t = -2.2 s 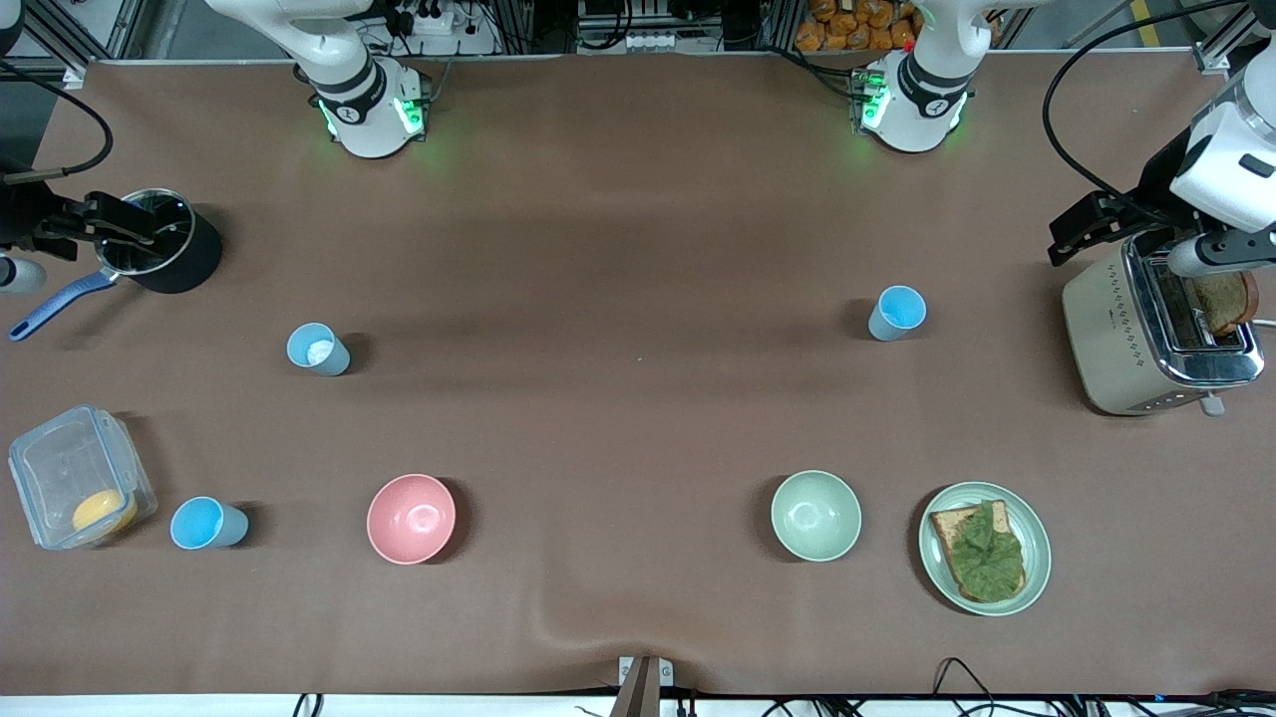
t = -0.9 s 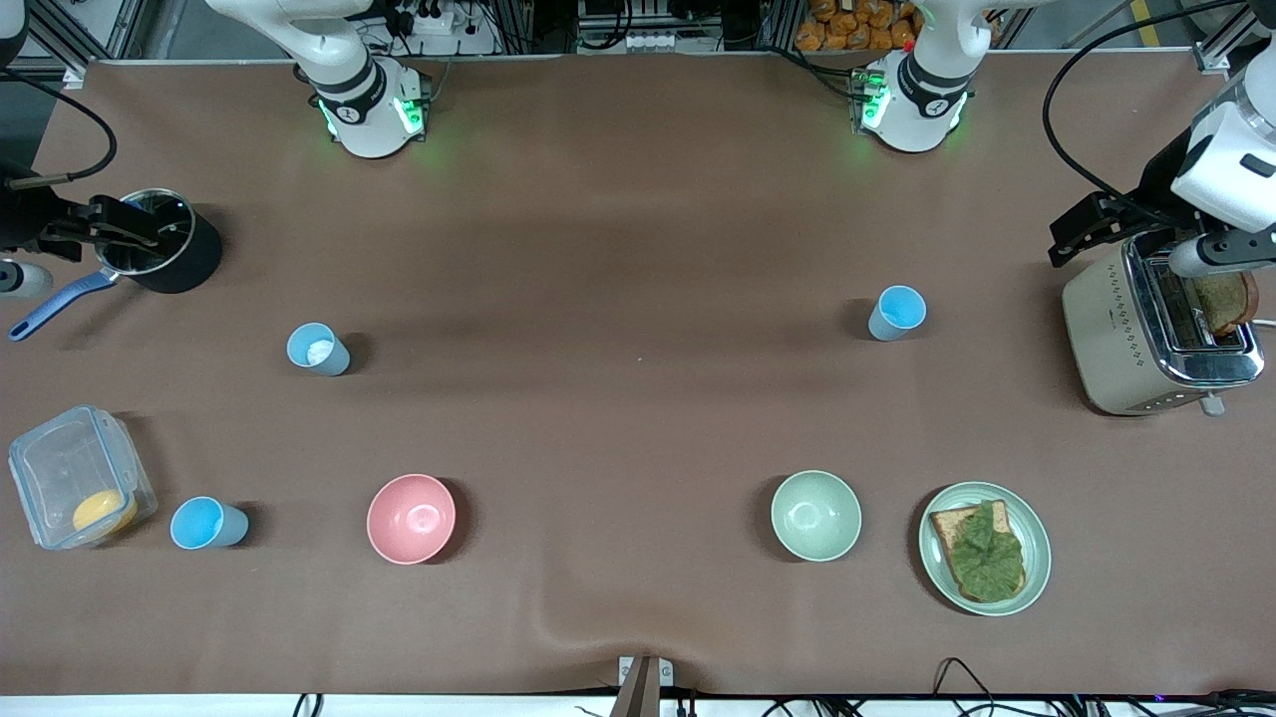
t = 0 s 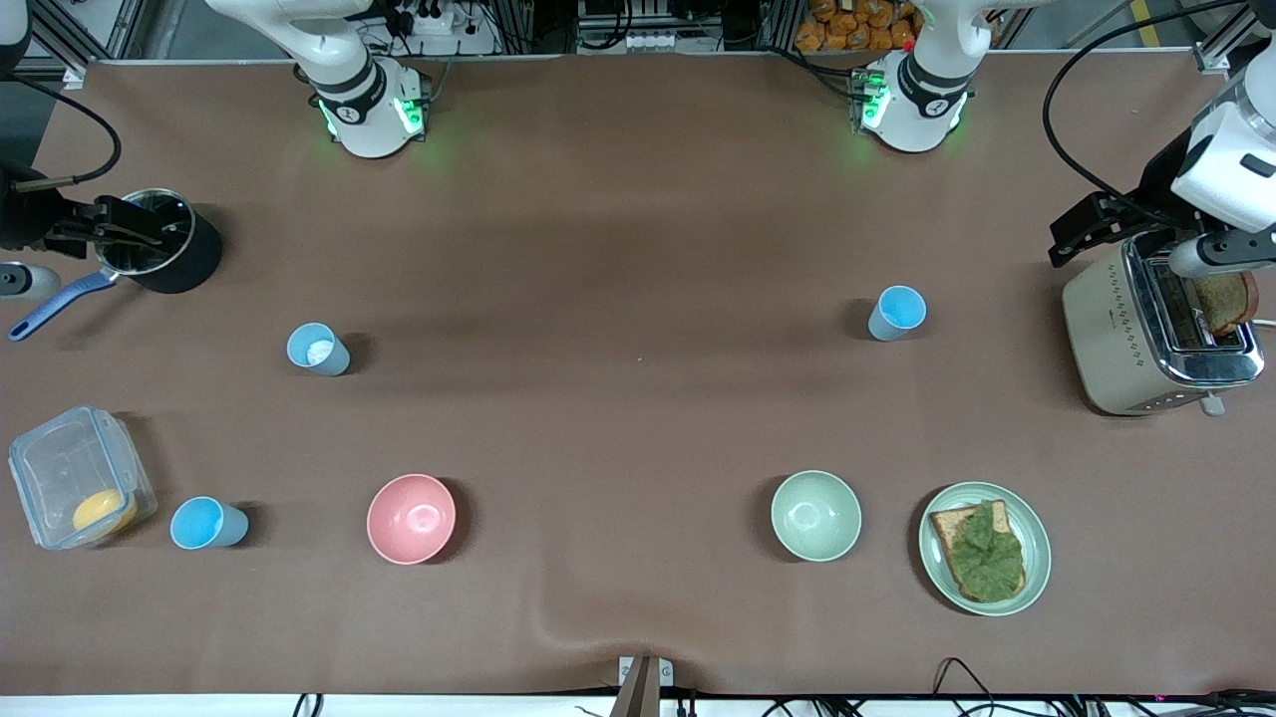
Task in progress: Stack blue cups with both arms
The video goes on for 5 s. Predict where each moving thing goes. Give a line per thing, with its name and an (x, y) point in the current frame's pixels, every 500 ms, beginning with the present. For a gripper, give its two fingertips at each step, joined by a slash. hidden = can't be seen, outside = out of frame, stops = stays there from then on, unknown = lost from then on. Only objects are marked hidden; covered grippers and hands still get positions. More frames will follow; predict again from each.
pale blue cup: (317, 349) (317, 349) (317, 349) (317, 349) (319, 349) (321, 349) (386, 348) (526, 336) (621, 329) (672, 329) (670, 331)
robot's right gripper: (89, 251)/(168, 246) (131, 278)/(206, 271) (197, 329)/(261, 323) (231, 343)/(286, 337) (259, 348)/(309, 343) (289, 346)/(300, 345) (342, 349)/(343, 349) (516, 330)/(517, 330) (615, 314)/(616, 314) (653, 316)/(654, 317) (651, 318)/(674, 322)

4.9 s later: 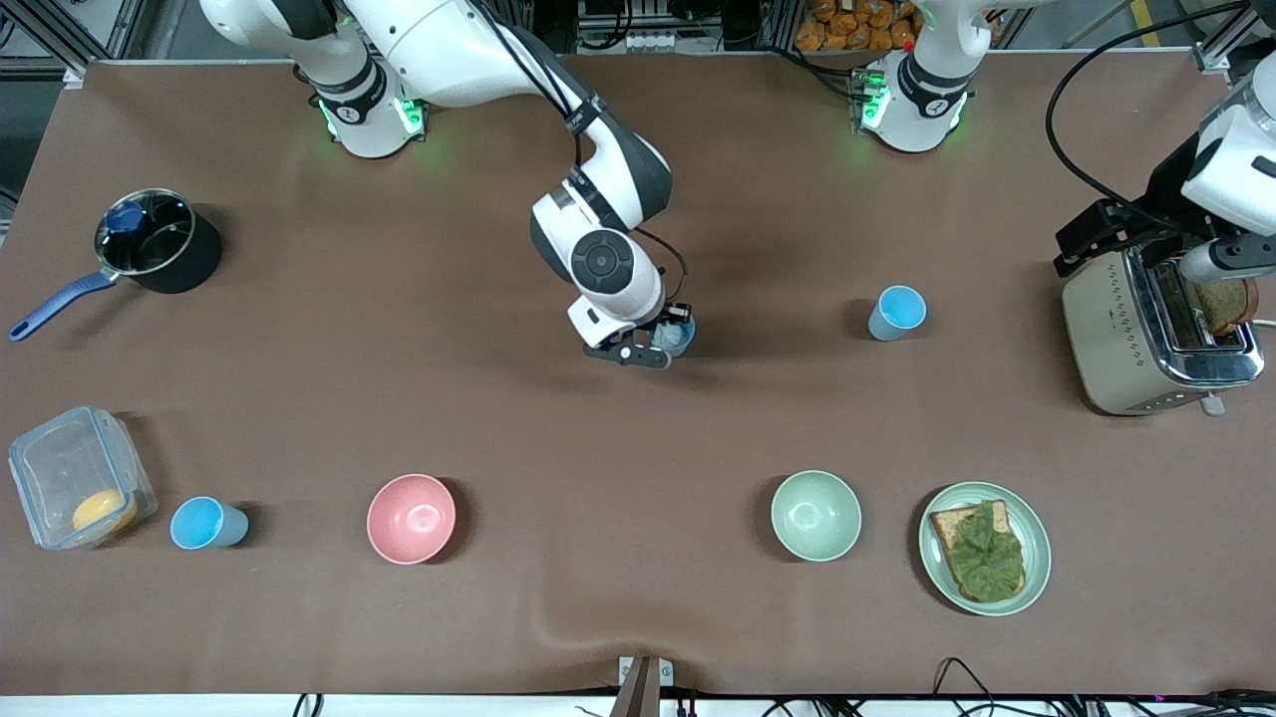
bright blue cup: (897, 313) (897, 313) (897, 313) (897, 313) (897, 313) (897, 313) (897, 313) (898, 313) (895, 319) (858, 341) (750, 315)
robot's left gripper: (1062, 270)/(1142, 262) (1063, 297)/(1142, 288) (1033, 320)/(1109, 311) (916, 337)/(979, 336) (846, 326)/(899, 327) (856, 316)/(907, 314) (854, 315)/(904, 313) (861, 313)/(889, 312) (885, 315)/(886, 315) (848, 333)/(850, 333) (724, 297)/(726, 297)
robot's right gripper: (651, 316)/(665, 318) (580, 327)/(635, 338) (436, 347)/(496, 358) (285, 361)/(348, 371) (110, 310)/(176, 326) (85, 255)/(158, 266) (79, 237)/(155, 246) stops

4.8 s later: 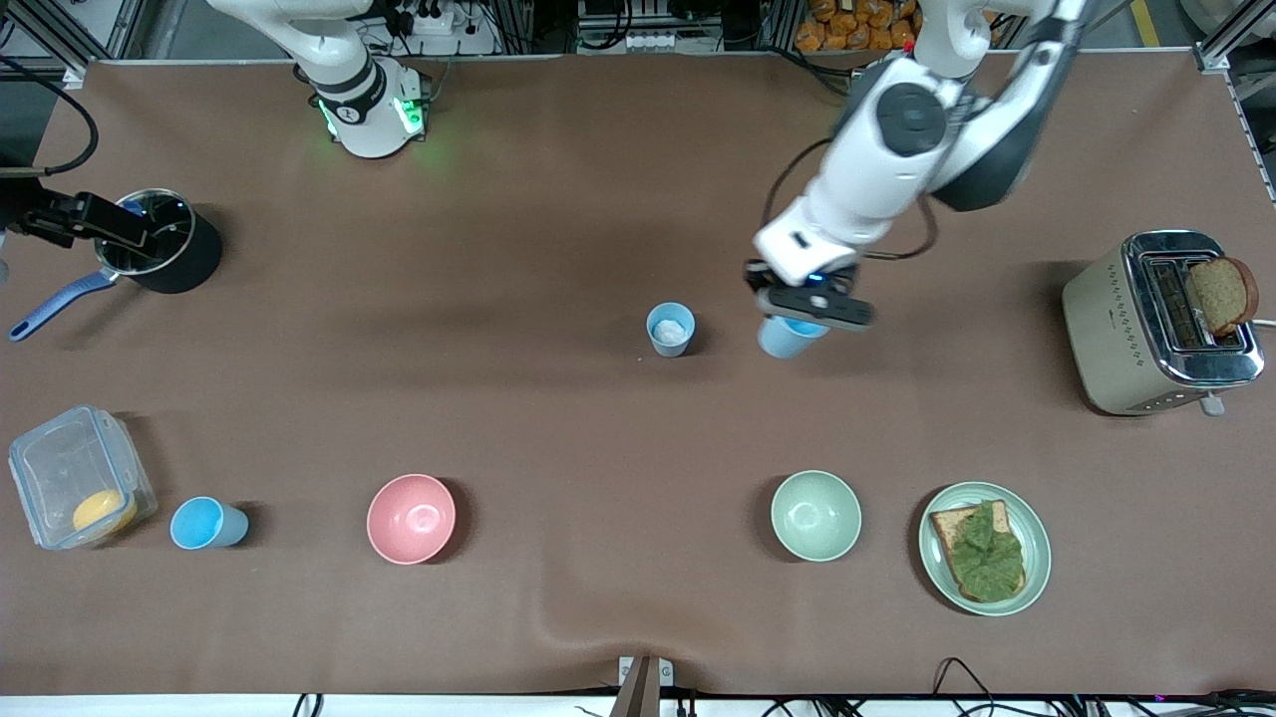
bright blue cup: (792, 329) (711, 305) (680, 302) (672, 312) stops
robot's left gripper: (771, 313)/(773, 313) (680, 282)/(681, 282) (660, 278)/(662, 279) (659, 290)/(660, 290) (654, 297)/(656, 298) (647, 302)/(665, 305) (646, 319)/(703, 326) (838, 361)/(905, 352) (1007, 276)/(1079, 257) (1139, 222)/(1222, 216) (1086, 215)/(1171, 218)

